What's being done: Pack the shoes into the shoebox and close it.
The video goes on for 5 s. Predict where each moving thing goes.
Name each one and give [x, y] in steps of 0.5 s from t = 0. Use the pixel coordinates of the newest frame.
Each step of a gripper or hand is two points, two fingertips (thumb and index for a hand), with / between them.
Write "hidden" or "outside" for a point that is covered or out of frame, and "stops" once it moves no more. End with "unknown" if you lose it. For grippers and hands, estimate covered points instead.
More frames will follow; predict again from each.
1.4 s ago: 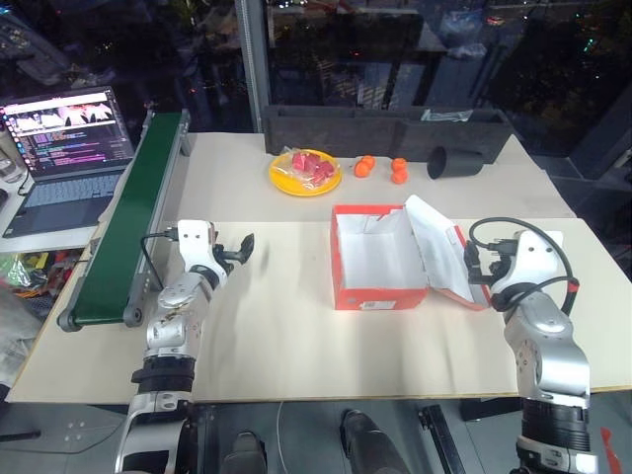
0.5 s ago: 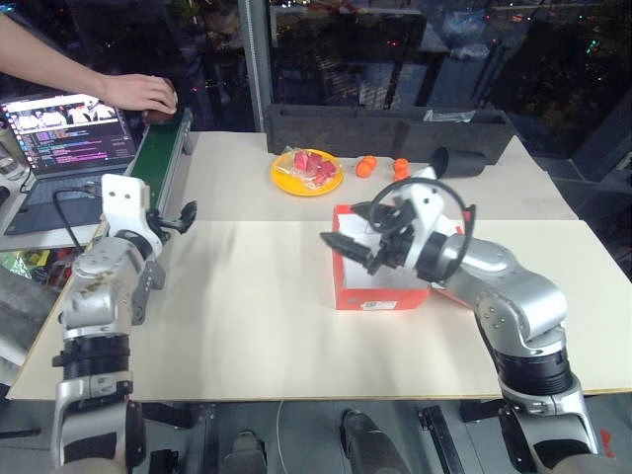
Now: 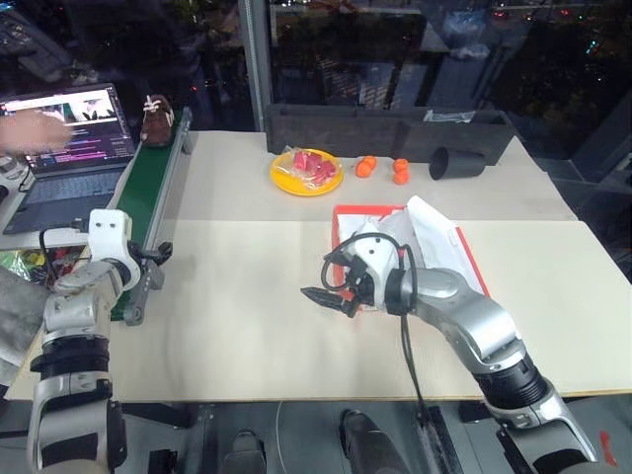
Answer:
brown shoe with white stripes: [157, 121] [149, 144] [141, 168] [134, 188] [131, 199] [127, 210] [168, 202] [238, 185] [307, 168] [318, 182] [324, 189]
left gripper: [169, 244]/[120, 237] [161, 234]/[113, 227] [154, 223]/[105, 217] [149, 220]/[103, 214] [145, 221]/[106, 215] [140, 223]/[110, 217] [180, 214]/[154, 208] [249, 198]/[225, 193] [318, 183]/[297, 178] [329, 197]/[311, 192] [333, 203]/[316, 198]
right gripper: [300, 289]/[324, 257] [308, 286]/[333, 256] [316, 282]/[342, 256] [320, 278]/[347, 254] [323, 274]/[351, 251] [326, 269]/[355, 248] [326, 243]/[350, 227] [324, 203]/[342, 195] [323, 162]/[334, 162] [324, 147]/[330, 162] [330, 159]/[336, 166]

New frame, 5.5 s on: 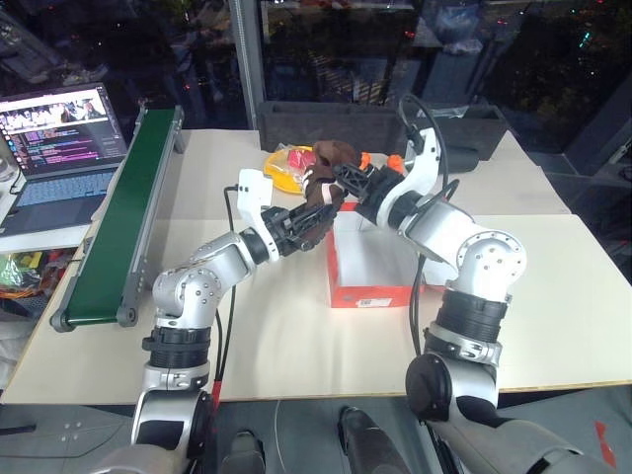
brown shoe with white stripes: [325, 192] [327, 195] [327, 199] [390, 214] [389, 256] [383, 259] [376, 262] stops
brown shoe with white stripes: hidden hidden hidden hidden hidden hidden hidden [159, 108] [155, 124] [149, 144] [144, 164]
red shoebox with hinged lid: [377, 256] [377, 256] [377, 256] [377, 256] [380, 260] [381, 265] [382, 267] [384, 267] stops
left gripper: [334, 206]/[317, 199] [336, 208]/[319, 200] [335, 207]/[312, 199] [328, 259]/[313, 247] [314, 309]/[302, 287] [312, 309]/[301, 286] [273, 285]/[254, 266] [191, 241]/[149, 234] [172, 233]/[126, 228] [168, 234]/[122, 228] [165, 235]/[118, 229]
right gripper: [334, 170]/[340, 170] [336, 175]/[342, 173] [341, 180]/[346, 177] [401, 197]/[406, 191] [397, 238]/[401, 232] [385, 228]/[390, 225] [356, 230]/[368, 221] [312, 266]/[337, 239] [304, 273]/[332, 244] stops

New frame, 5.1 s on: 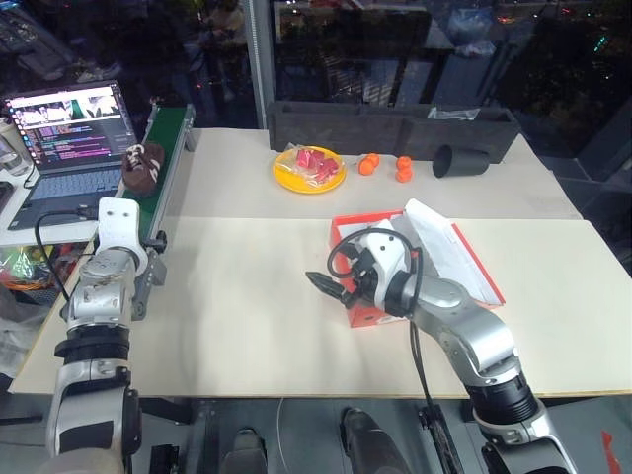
brown shoe with white stripes: [142, 169] [136, 195] [132, 216] [128, 207] [267, 176] [295, 182] [324, 187] [350, 184] [419, 155] [374, 224] [376, 244]
left gripper: [163, 232]/[117, 227] [155, 234]/[112, 227] [147, 235]/[112, 227] [142, 223]/[115, 215] [278, 193]/[253, 185] [305, 203]/[280, 193] [331, 213]/[307, 202] [341, 220]/[314, 207] [331, 235]/[301, 220] [331, 238]/[300, 223] [329, 239]/[298, 225]
right gripper: [305, 273]/[336, 248] [306, 270]/[337, 246] [307, 266]/[340, 243] [309, 264]/[342, 240] [333, 175]/[345, 172] [337, 176]/[349, 173] [341, 177]/[353, 175] [358, 171]/[370, 168] [436, 137]/[445, 131] [381, 207]/[389, 201] [385, 229]/[392, 221]

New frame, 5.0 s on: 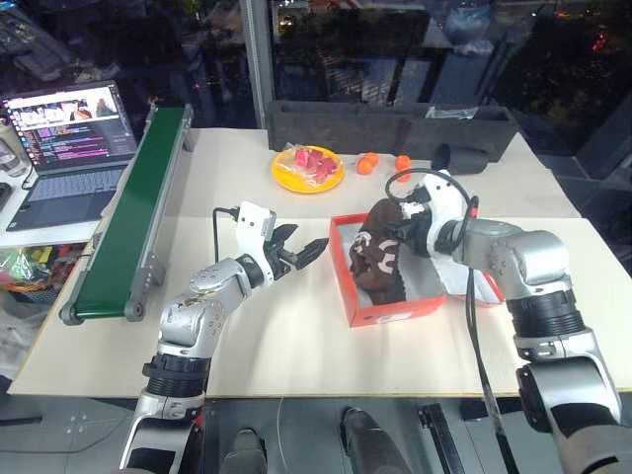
brown shoe with white stripes: [381, 270] [413, 270] [411, 272] [420, 282] [419, 285] [433, 281] [445, 277] [444, 277] [446, 277] [442, 275] [438, 275]
brown shoe with white stripes: [376, 244] [396, 241] [382, 249] [393, 292] [394, 293] [406, 285] [418, 279] [416, 278] [418, 278] [414, 277] [410, 276]
red shoebox with hinged lid: [387, 269] [403, 271] [403, 271] [403, 283] [404, 286] [422, 283] [439, 280] [439, 280] [441, 280] [437, 279] [433, 278]
left gripper: [329, 239]/[298, 225] [327, 238]/[295, 224] [327, 238]/[295, 224] [324, 237]/[294, 225] [327, 241]/[297, 227] [333, 251]/[305, 233] [342, 270]/[318, 244] [354, 297]/[338, 260] [360, 306]/[346, 267] stops
right gripper: [385, 229]/[392, 221] [397, 219]/[403, 210] [375, 233]/[382, 223] [381, 272]/[388, 264] [376, 271]/[386, 262] [392, 242]/[404, 236] [420, 222]/[434, 217] [489, 256]/[500, 251] [518, 267]/[525, 269] [548, 289]/[545, 319] [547, 289]/[528, 323]

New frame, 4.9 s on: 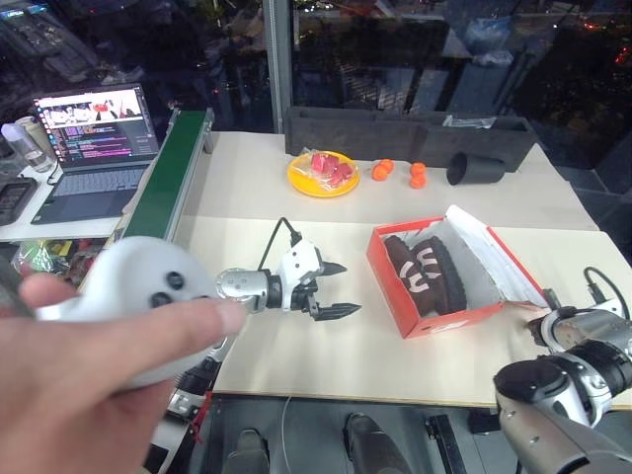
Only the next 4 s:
brown shoe with white stripes: [439, 275] [431, 275] [428, 275] [426, 272] [418, 260] hidden hidden hidden hidden
brown shoe with white stripes: [411, 276] [405, 276] [403, 276] [401, 275] [396, 270] hidden hidden hidden hidden
red shoebox with hinged lid: [434, 278] [427, 278] [424, 277] [422, 275] [416, 265] [415, 261] [419, 262] stops
white VR controller: [130, 311] [133, 319] [133, 318] [130, 286] [12, 208] hidden hidden hidden hidden
left gripper: [361, 306]/[348, 270] [360, 304]/[345, 268] [361, 300]/[346, 264] [361, 297]/[346, 261] [360, 296]/[344, 260] [360, 295]/[345, 258] [359, 294]/[344, 257] [343, 267]/[322, 238] [288, 227]/[253, 216]
right gripper: [546, 290]/[528, 325] [550, 285]/[527, 317] [542, 282]/[517, 312] [539, 272]/[511, 302] [526, 240]/[496, 269] [468, 227]/[465, 235] [420, 243]/[428, 240] [415, 246]/[423, 242] [472, 231]/[481, 216]
hand on the right: [243, 314]/[61, 290] [248, 326]/[105, 298] [258, 321]/[128, 290] [255, 295]/[135, 261] [127, 234]/[22, 225] outside outside outside outside

